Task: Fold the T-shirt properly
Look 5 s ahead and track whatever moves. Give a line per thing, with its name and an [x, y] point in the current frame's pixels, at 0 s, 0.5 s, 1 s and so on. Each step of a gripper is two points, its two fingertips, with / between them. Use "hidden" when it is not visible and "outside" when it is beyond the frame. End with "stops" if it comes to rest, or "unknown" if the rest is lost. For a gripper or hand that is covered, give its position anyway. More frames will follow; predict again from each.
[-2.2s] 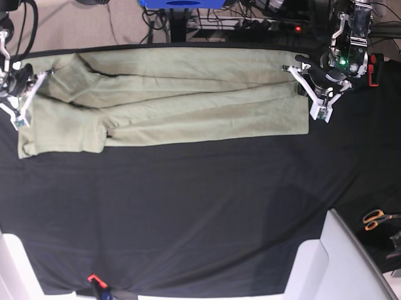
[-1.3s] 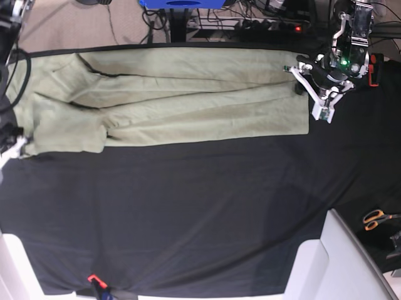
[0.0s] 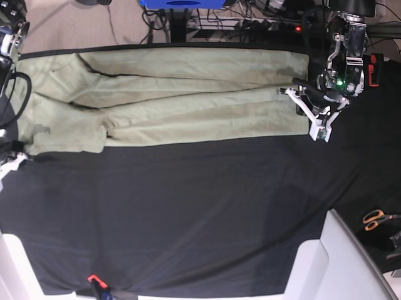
light green T-shirt: [159, 97] [159, 98] [158, 100] [158, 99] [158, 97] [158, 97] [158, 97] [158, 97] [158, 97] [187, 99] [199, 100]
robot's left gripper: [299, 112]/[299, 112] [300, 108]/[300, 108] [297, 110]/[297, 110] [297, 111]/[297, 111] [294, 103]/[294, 103] [319, 113]/[319, 113] [322, 112]/[322, 112] [322, 95]/[295, 93] [291, 101]/[274, 102] [338, 111]/[337, 111] [284, 109]/[282, 108]
robot's right gripper: [24, 166]/[14, 163] [20, 160]/[20, 160] [18, 166]/[18, 165] [12, 166]/[2, 161] [28, 174]/[24, 174] [49, 144]/[49, 144] [33, 151]/[33, 151] [33, 131]/[33, 131] [34, 128]/[33, 128] [34, 125]/[34, 125] [35, 124]/[34, 124]

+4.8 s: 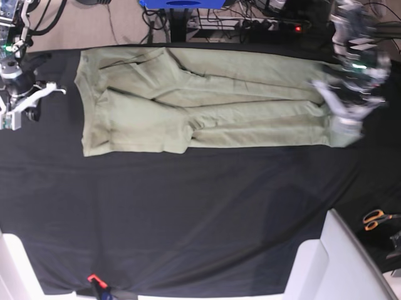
light green T-shirt: [208, 100] [186, 99] [184, 100] [182, 98] stops
robot's left gripper: [338, 114]/[336, 114] [240, 111]/[238, 110] [230, 104]/[228, 103] [204, 106]/[184, 71] [235, 127]/[212, 98] [295, 99]/[295, 99] [335, 63]/[335, 63] stops
robot's right gripper: [35, 123]/[35, 123] [34, 124]/[34, 124] [34, 124]/[34, 124] [34, 124]/[33, 124] [36, 124]/[35, 124] [156, 95]/[155, 95] [218, 124]/[196, 134] [206, 135]/[185, 141] [210, 133]/[195, 137] [205, 134]/[204, 135] [203, 140]/[203, 140]

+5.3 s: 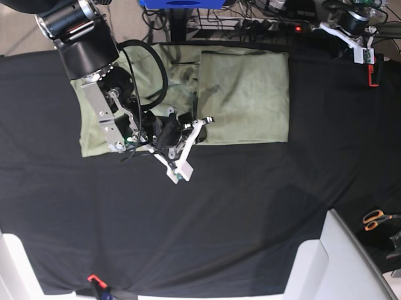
robot's left gripper: [335, 58]/[335, 58] [341, 60]/[340, 60] [342, 68]/[342, 68] [332, 76]/[332, 76] [283, 71]/[282, 71] [308, 82]/[307, 82] [356, 69]/[356, 69] [362, 61]/[362, 61] stops
robot's right gripper: [203, 139]/[203, 140] [206, 96]/[185, 102] [198, 77]/[178, 82] [185, 91]/[174, 95] [143, 100]/[143, 100] [135, 99]/[135, 99] [94, 123]/[65, 126] [100, 96]/[76, 98] [104, 106]/[81, 107] [105, 111]/[84, 111] [121, 106]/[105, 107]

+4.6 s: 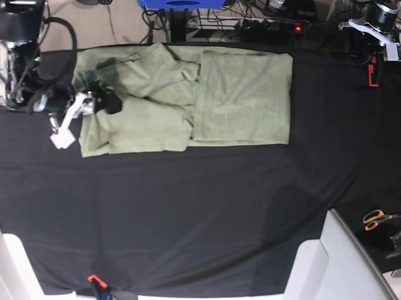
light green T-shirt: [182, 99] [182, 99] [145, 102] [134, 103] [160, 103] [165, 103] [169, 103] [172, 104] stops
robot's left gripper: [362, 61]/[362, 61] [362, 61]/[362, 61] [360, 57]/[360, 57] [361, 61]/[360, 61] [350, 63]/[349, 63] [348, 63]/[348, 63] [348, 63]/[348, 63] [348, 63]/[348, 63] [347, 61]/[347, 61] [349, 63]/[349, 63] [349, 67]/[349, 67]
robot's right gripper: [118, 109]/[96, 111] [118, 103]/[107, 104] [96, 106]/[95, 106] [65, 115]/[64, 115] [139, 107]/[138, 107] [175, 110]/[173, 109] [178, 114]/[176, 114] [191, 118]/[190, 118] [194, 118]/[188, 118] [206, 118]/[189, 118] [236, 110]/[219, 116]

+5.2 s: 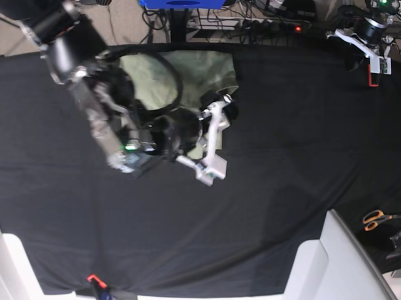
robot's left gripper: [349, 69]/[349, 69] [351, 71]/[351, 71] [351, 71]/[351, 71] [351, 70]/[350, 70] [341, 72]/[341, 72] [329, 75]/[329, 75] [331, 75]/[331, 75] [331, 75]/[331, 75] [320, 93]/[307, 91] [254, 97]/[226, 91] [209, 104]/[185, 96]
robot's right gripper: [234, 117]/[217, 126] [158, 119]/[157, 119] [177, 121]/[177, 121] [225, 137]/[225, 137] [188, 102]/[188, 102] [173, 66]/[173, 66] [133, 88]/[133, 88] [140, 73]/[140, 73] [117, 94]/[117, 94] stops

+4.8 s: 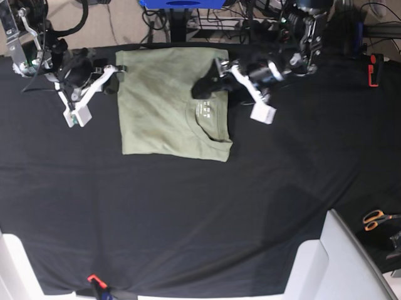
light green T-shirt: [174, 103] [174, 103] [185, 111] [179, 124] [157, 89] [167, 101] [167, 106] [168, 111] stops
robot's left gripper: [223, 101]/[197, 94] [200, 99]/[197, 98] [211, 120]/[209, 116] [198, 142]/[198, 138] [162, 117]/[163, 113] [174, 131]/[176, 127] [170, 133]/[171, 129] [170, 155]/[176, 130] [155, 177]/[164, 143] [177, 116]/[177, 116] [186, 77]/[186, 77]
robot's right gripper: [115, 94]/[115, 94] [92, 102]/[92, 102] [87, 99]/[87, 99] [90, 98]/[90, 98] [87, 92]/[87, 92] [87, 93]/[87, 93] [88, 93]/[87, 93] [88, 93]/[87, 93] [88, 94]/[88, 94] [99, 102]/[99, 102] [145, 88]/[145, 88]

